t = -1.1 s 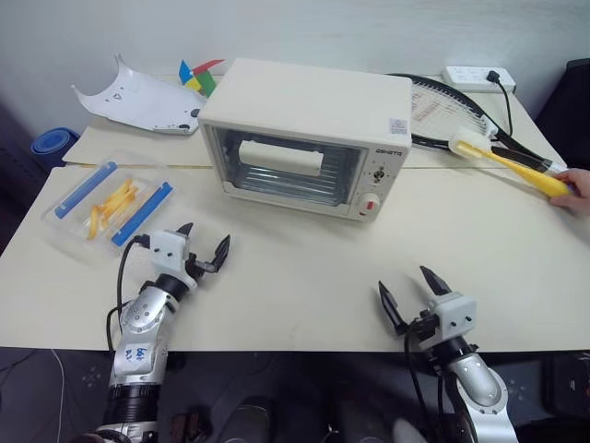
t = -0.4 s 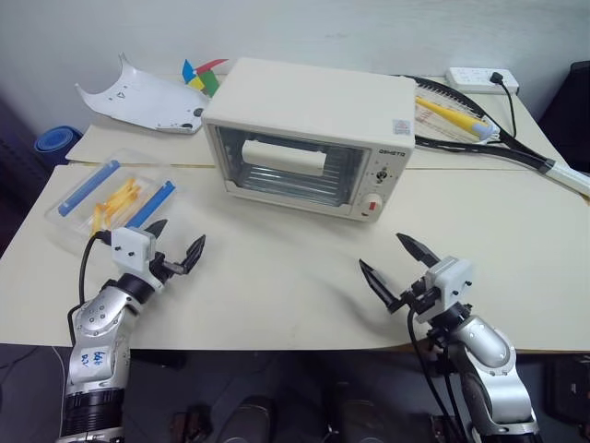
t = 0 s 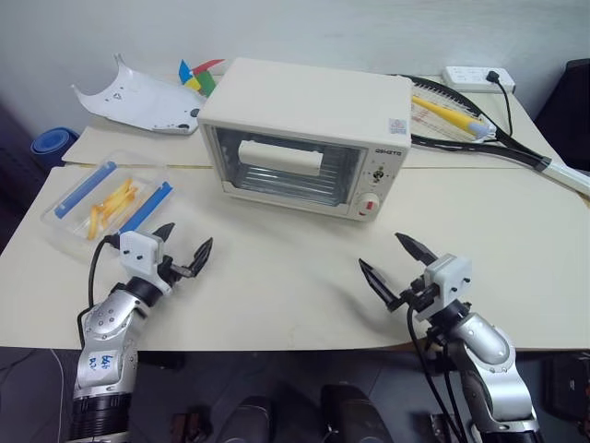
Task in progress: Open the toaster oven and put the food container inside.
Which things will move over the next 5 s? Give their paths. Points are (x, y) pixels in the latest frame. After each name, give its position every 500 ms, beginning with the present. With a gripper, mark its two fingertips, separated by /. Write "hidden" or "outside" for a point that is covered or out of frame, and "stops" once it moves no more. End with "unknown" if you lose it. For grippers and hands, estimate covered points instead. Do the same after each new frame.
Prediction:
toaster oven glass door: (284, 168) (283, 168) (281, 168) (285, 167) (280, 167) (276, 179) (271, 203) (273, 230) (273, 239) (281, 239) (271, 241)
clear food container with blue clips: (111, 207) (109, 207) (107, 208) (110, 205) (105, 207) (104, 208) (104, 208) (107, 207) (107, 207) (122, 202) (110, 205)
yellow-handled brush: (444, 113) (443, 113) (442, 112) (447, 113) (441, 111) (441, 111) (440, 110) (442, 112) (442, 112) (457, 119) (445, 117)
left gripper: (174, 222)/(212, 237) (177, 224)/(212, 243) (179, 227)/(211, 250) (179, 225)/(202, 257) (180, 224)/(204, 258) (178, 207)/(198, 234) (190, 152)/(197, 157) (218, 208)/(221, 211) (207, 241)/(210, 245) (59, 295)/(64, 299) (55, 225)/(59, 231)
right gripper: (359, 258)/(395, 233) (348, 257)/(382, 228) (335, 257)/(367, 223) (301, 229)/(329, 189) (290, 204)/(313, 168) (277, 235)/(300, 190) (288, 275)/(301, 225) (332, 301)/(347, 257) (352, 265)/(376, 222) (320, 274)/(339, 221) (321, 280)/(336, 229)

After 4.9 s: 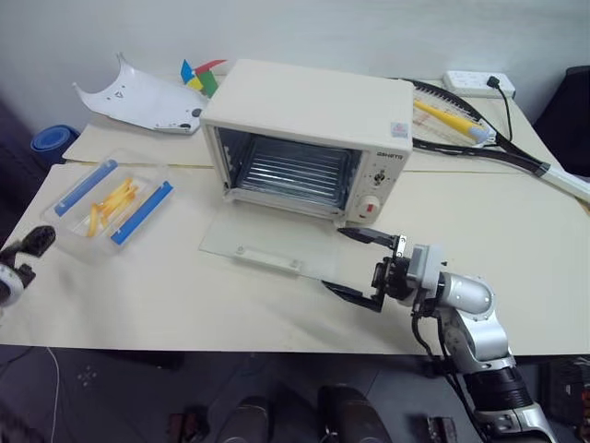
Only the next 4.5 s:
clear food container with blue clips: (111, 205) (104, 207) (114, 209) (155, 210) (249, 221) (254, 223) (267, 222) (277, 191) (277, 177) (275, 169)
yellow-handled brush: (446, 117) (439, 113) (438, 112) (451, 114) (437, 111) (431, 110) (454, 115) (441, 112) (436, 110) (431, 110)
left gripper: (51, 226)/(55, 232) (83, 218)/(84, 224) (72, 224)/(73, 229) (107, 192)/(110, 197) (203, 195)/(205, 199) (177, 154)/(181, 159) (194, 258)/(196, 262) (241, 225)/(243, 229) (219, 222)/(223, 238) (187, 229)/(192, 260)
right gripper: (322, 281)/(336, 229) (318, 280)/(336, 229) (318, 274)/(336, 225) (338, 278)/(358, 232) (342, 281)/(365, 236) (332, 289)/(353, 242) (301, 286)/(301, 282) (311, 231)/(313, 227) (336, 241)/(339, 238) (358, 269)/(360, 265)

